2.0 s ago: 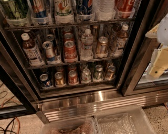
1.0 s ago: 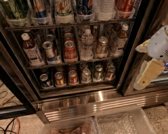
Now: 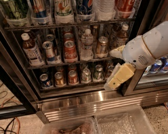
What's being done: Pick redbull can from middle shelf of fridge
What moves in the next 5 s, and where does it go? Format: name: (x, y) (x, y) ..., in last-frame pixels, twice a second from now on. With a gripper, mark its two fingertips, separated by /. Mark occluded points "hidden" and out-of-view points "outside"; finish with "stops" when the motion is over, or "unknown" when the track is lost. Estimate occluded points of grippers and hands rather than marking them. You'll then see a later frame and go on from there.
robot gripper with yellow fingers: (106, 88)/(110, 53) (103, 89)/(108, 54) (91, 91)/(99, 56) (74, 93)/(87, 59) (58, 96)/(76, 62) (52, 93)/(73, 62) (45, 88)/(70, 62) (42, 82)/(71, 58) (40, 76)/(71, 54) (40, 74)/(71, 53) (35, 72)/(66, 53)

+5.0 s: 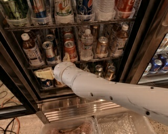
robot gripper with yellow fingers: (35, 72)/(66, 53) (31, 74)/(62, 55) (31, 72)/(58, 56) (33, 69)/(59, 54) (38, 65)/(62, 52) (38, 63)/(61, 51) (39, 61)/(59, 50) (37, 58)/(57, 48) (37, 57)/(57, 47) (39, 56)/(58, 47) (41, 56)/(59, 47)

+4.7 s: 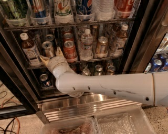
silver and blue Red Bull can: (50, 52) (50, 52) (50, 52) (50, 53) (51, 53) (51, 53) (51, 53) (50, 53) (49, 54) (48, 54) (47, 56)
robot gripper with yellow fingers: (40, 56)/(58, 47) (42, 57)/(60, 47) (43, 56)/(60, 48) (43, 55)/(58, 48) (44, 54)/(56, 49) (44, 55)/(57, 48) (44, 55)/(56, 48) (43, 55)/(56, 48) (42, 55)/(54, 47) (41, 56)/(53, 47) (40, 58)/(53, 49)

